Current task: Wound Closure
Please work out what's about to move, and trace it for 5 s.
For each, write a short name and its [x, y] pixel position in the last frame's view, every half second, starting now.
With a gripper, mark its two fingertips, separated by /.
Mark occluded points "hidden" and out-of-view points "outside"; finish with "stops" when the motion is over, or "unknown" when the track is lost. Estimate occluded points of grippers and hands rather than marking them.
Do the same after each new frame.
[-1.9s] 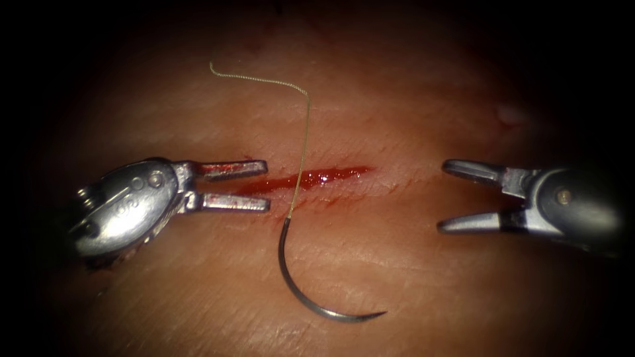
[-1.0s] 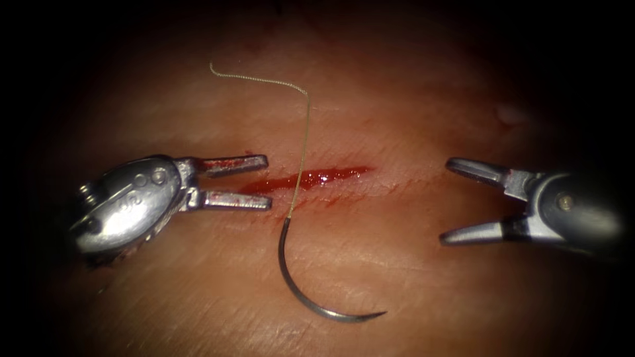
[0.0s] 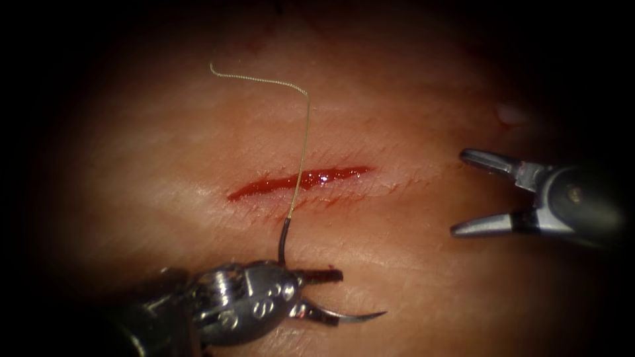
curved suture needle with thread: [310, 285] [310, 285] [306, 283] [291, 254] [274, 203] [295, 188] [313, 180] [309, 187] [304, 192] stops
left gripper: [342, 275]/[336, 320] [357, 290]/[351, 332] [357, 302]/[352, 330] [341, 283]/[337, 301] [319, 239]/[312, 258] [335, 227]/[328, 249] [351, 220]/[346, 246] [348, 226]/[344, 252] [343, 231]/[338, 257] [337, 237]/[331, 262] [350, 232]/[325, 290]
right gripper: [460, 155]/[451, 231] [453, 157]/[445, 233] [449, 159]/[441, 235] [449, 157]/[440, 232] [447, 145]/[437, 214] [414, 138]/[403, 183] [377, 132]/[364, 173] [343, 116]/[326, 150] [313, 104]/[295, 129] [294, 116]/[286, 130] [292, 112]/[287, 122]

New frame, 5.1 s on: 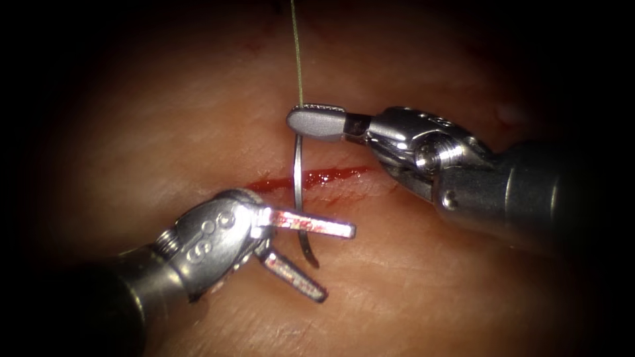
curved suture needle with thread: [301, 188] [324, 183] [334, 173] [334, 170] [317, 173] [317, 170] [297, 164] [301, 166] [306, 169] stops
left gripper: [354, 231]/[324, 297] [330, 151]/[296, 272] [319, 153]/[300, 253] [331, 174]/[316, 263] [345, 193]/[336, 243] [345, 200]/[340, 232] [322, 196]/[319, 218] [325, 202]/[320, 223] [327, 208]/[321, 228] [329, 213]/[322, 232] [330, 214]/[323, 233]
right gripper: [293, 111]/[288, 120] [316, 105]/[311, 114] [327, 94]/[323, 102] [327, 91]/[323, 99] [312, 93]/[308, 101] [313, 93]/[309, 101] [342, 88]/[321, 118] [333, 103]/[315, 127] [324, 117]/[309, 136] [315, 130]/[303, 145] [308, 137]/[297, 153]

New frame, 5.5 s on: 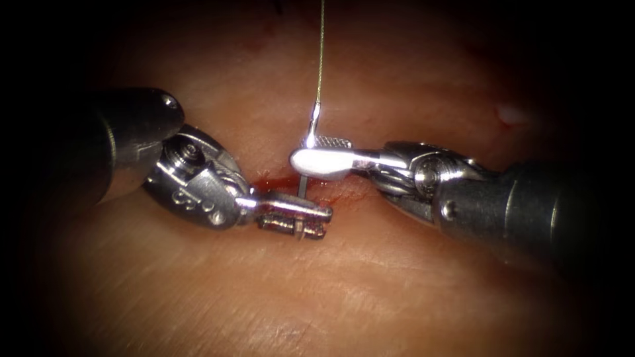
curved suture needle with thread: [306, 172] [307, 173] [309, 174] [307, 172] [318, 186] [337, 179] [340, 142] [311, 102] [291, 89] [277, 93] [263, 96]
left gripper: [331, 214]/[324, 233] [332, 214]/[325, 234] [334, 216]/[327, 235] [332, 214]/[326, 233] [309, 169]/[271, 284] [281, 185]/[252, 273] [267, 188]/[265, 208] [267, 202]/[268, 230] [270, 210]/[272, 238] [275, 216]/[276, 239] [280, 221]/[281, 240]
right gripper: [302, 144]/[291, 161] [301, 140]/[290, 156] [289, 144]/[279, 158] [284, 139]/[279, 145] [296, 137]/[292, 146] [315, 119]/[312, 132] [323, 76]/[318, 91] [299, 37]/[288, 57] [277, 28]/[267, 48] [259, 37]/[252, 58] [240, 47]/[236, 67]

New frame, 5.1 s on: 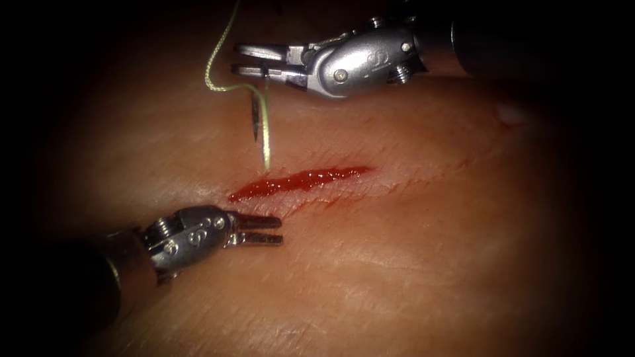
curved suture needle with thread: [260, 97] [272, 102] [272, 106] [271, 121] [273, 145] [274, 166] [275, 181] [286, 194] [285, 172] [276, 148] [269, 138]
left gripper: [281, 222]/[282, 240] [278, 223]/[279, 239] [275, 222]/[276, 238] [273, 222]/[274, 237] [271, 218]/[272, 234] [269, 216]/[270, 232] [267, 216]/[269, 232] [266, 216]/[267, 232] [271, 217]/[272, 233] stops
right gripper: [236, 49]/[233, 69] [248, 55]/[246, 74] [249, 61]/[246, 82] [243, 86]/[242, 105] [243, 118]/[243, 136] [246, 143]/[245, 160] [248, 161]/[247, 177] [257, 176]/[257, 191] [254, 152]/[253, 169] [244, 123]/[243, 141] [237, 108]/[237, 126]

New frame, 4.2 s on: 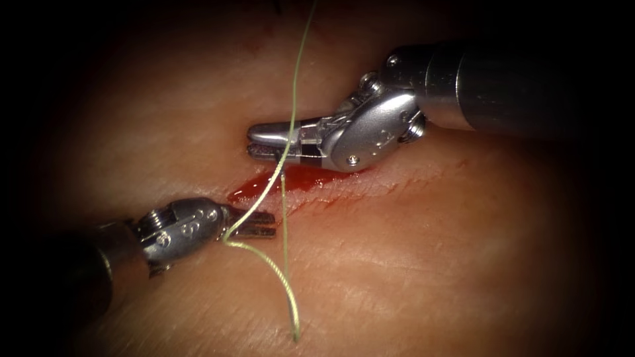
curved suture needle with thread: [280, 155] [273, 144] [267, 133] [262, 143] [258, 159] [264, 176] [268, 168] [265, 141] [264, 130] [265, 139] [267, 136]
right gripper: [248, 133]/[247, 150] [241, 117]/[241, 135] [235, 101]/[235, 120] [230, 115]/[230, 134] [228, 138]/[229, 156] [235, 161]/[236, 177] [238, 149]/[238, 166] [234, 112]/[234, 129] [232, 97]/[232, 115] [234, 110]/[234, 128] [238, 103]/[238, 123]

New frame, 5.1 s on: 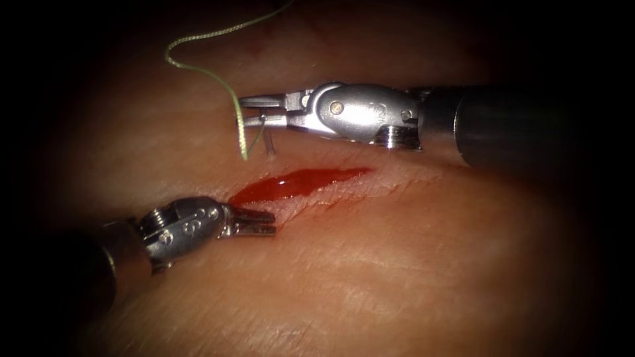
curved suture needle with thread: [267, 136] [265, 132] [266, 127] [264, 124] [265, 121] [265, 119] [263, 116] [262, 113] stops
right gripper: [239, 102]/[239, 122] [233, 94]/[233, 114] [235, 81]/[234, 101] [233, 81]/[231, 99] [231, 80]/[230, 96] [230, 75]/[230, 90] [228, 67]/[227, 82] [228, 61]/[225, 75] [231, 63]/[228, 75] [237, 63]/[233, 75] [238, 65]/[235, 76]

